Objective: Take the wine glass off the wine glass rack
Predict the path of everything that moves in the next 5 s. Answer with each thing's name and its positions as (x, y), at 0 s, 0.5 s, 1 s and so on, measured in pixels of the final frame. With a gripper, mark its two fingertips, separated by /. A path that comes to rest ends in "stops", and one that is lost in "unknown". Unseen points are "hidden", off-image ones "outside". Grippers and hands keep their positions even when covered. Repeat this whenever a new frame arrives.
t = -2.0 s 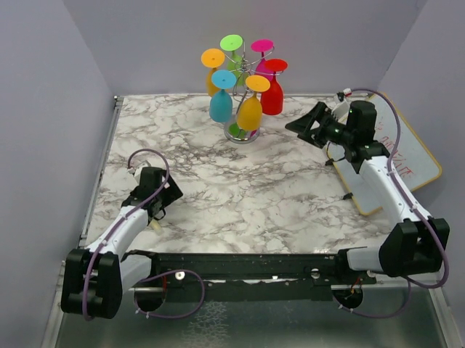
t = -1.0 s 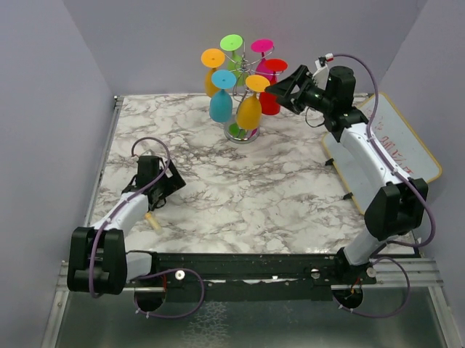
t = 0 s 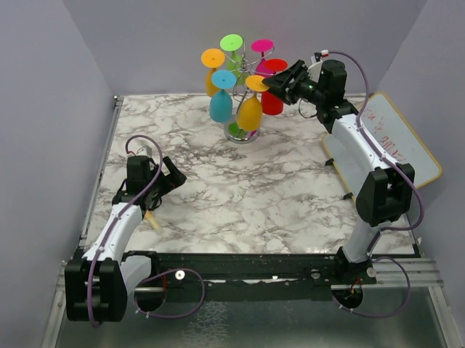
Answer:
robot's left gripper: (166, 187)/(185, 177) (163, 185)/(183, 176) (155, 181)/(177, 173) (154, 182)/(176, 174) (154, 183)/(176, 174) (154, 183)/(176, 174) (154, 183)/(177, 175) (156, 183)/(178, 175) (157, 183)/(179, 175) (158, 183)/(180, 175) (163, 181)/(184, 174)
robot's right gripper: (263, 81)/(267, 89) (263, 83)/(265, 88) (264, 84)/(264, 87) (264, 83)/(265, 84) (264, 86)/(264, 86) (257, 87)/(257, 87) (258, 83)/(258, 83) (259, 78)/(259, 78) (262, 80)/(262, 80) (268, 82)/(268, 82) (271, 90)/(271, 90)

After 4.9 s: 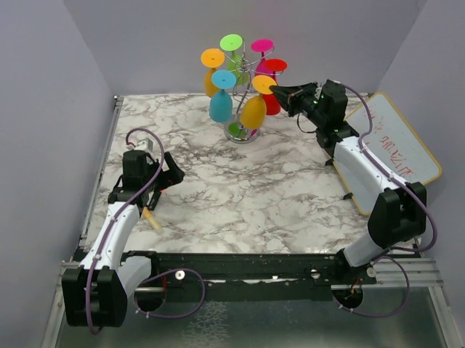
yellow-orange wine glass: (256, 105) (259, 110) (256, 140) (253, 165) (251, 166) (249, 167) (249, 165) (249, 162) (249, 160) (244, 168) (235, 183)
robot's left gripper: (162, 180)/(183, 173) (166, 176)/(187, 170) (164, 170)/(185, 166) (217, 160)/(229, 160) (239, 163)/(245, 165) (242, 169)/(244, 170) (246, 166)/(246, 166) (250, 167)/(250, 168) (249, 173)/(249, 173) (243, 185)/(243, 185) (230, 209)/(230, 209)
robot's right gripper: (271, 88)/(271, 88) (274, 96)/(274, 96) (264, 137)/(264, 137) (261, 158)/(261, 158) (255, 165)/(255, 165) (255, 164)/(255, 164) (258, 159)/(258, 159) (258, 161)/(258, 161) (259, 167)/(262, 165) (267, 144)/(278, 139) (267, 156)/(276, 151)

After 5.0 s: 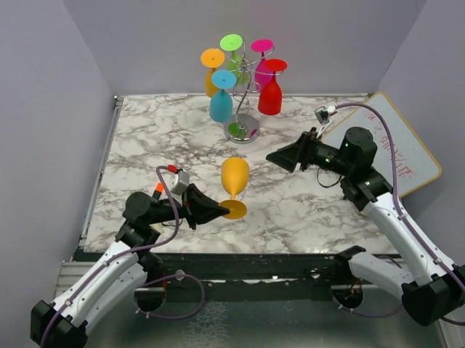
yellow-orange wine glass: (235, 183) (237, 183) (243, 194) (243, 194) (248, 196) (256, 195) (259, 197) (261, 196) (259, 194) (259, 188) (274, 174)
robot's left gripper: (230, 209)/(230, 209) (231, 216)/(231, 216) (231, 229)/(231, 229) (231, 229)/(231, 229) (233, 231)/(233, 231) (237, 229)/(237, 229) (237, 232)/(237, 232) (238, 230)/(238, 230) (240, 217)/(236, 227) (236, 204)/(235, 223) (219, 182)/(231, 206)
robot's right gripper: (267, 156)/(276, 151) (262, 165)/(270, 159) (264, 174)/(272, 167) (263, 169)/(269, 163) (262, 171)/(260, 167) (266, 176)/(262, 174) (268, 183)/(265, 181) (264, 182)/(264, 182) (263, 180)/(263, 180) (259, 177)/(259, 177) (270, 164)/(270, 164)

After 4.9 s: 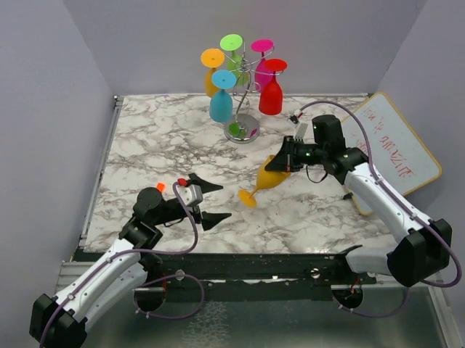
yellow-orange wine glass: (269, 177) (297, 161) (300, 155) (304, 150) stops
robot's left gripper: (224, 188)/(232, 212) (197, 164)/(219, 174) (191, 163)/(215, 171) (189, 162)/(213, 170) stops
robot's right gripper: (266, 168)/(267, 168) (295, 150)/(296, 150) (300, 146)/(300, 146) (297, 138)/(298, 138) (293, 142)/(298, 143) (290, 137)/(298, 137) (286, 115)/(302, 117) (292, 79)/(313, 83) (280, 57)/(298, 65) (283, 63)/(294, 72) (279, 63)/(286, 70)

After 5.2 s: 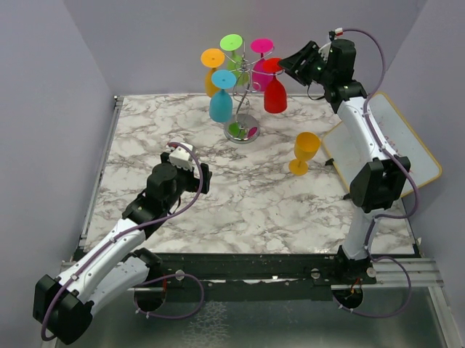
red wine glass: (275, 89) (266, 89) (269, 90) (273, 91) (272, 88) (281, 90) (280, 81) (282, 78) (279, 82) (278, 88) (275, 84)
robot's right gripper: (279, 63)/(285, 70) (277, 64)/(279, 68) (278, 63)/(280, 67) (278, 63)/(280, 67) (280, 64)/(281, 67) (281, 61)/(283, 65) (285, 59)/(285, 60) (293, 55)/(293, 55) (291, 59)/(291, 59) (289, 67)/(289, 67) (282, 59)/(282, 59)

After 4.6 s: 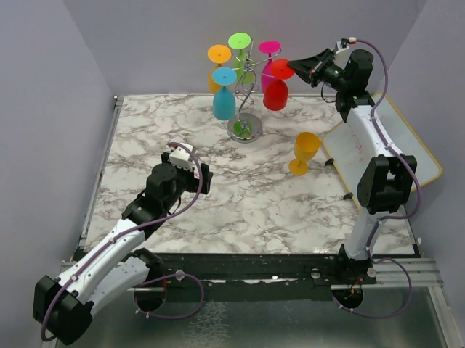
red wine glass: (278, 87) (274, 84) (272, 81) (272, 82) (272, 82) (276, 78) (276, 75) (276, 75) (276, 75) (277, 74) (282, 74)
robot's right gripper: (288, 65)/(288, 65) (281, 61)/(281, 61) (282, 57)/(282, 57) (283, 60)/(283, 60) (287, 57)/(287, 58) (293, 52)/(293, 52) (291, 50)/(291, 50) (288, 51)/(288, 51) (289, 49)/(289, 50) (290, 50)/(290, 50) (294, 49)/(294, 50)

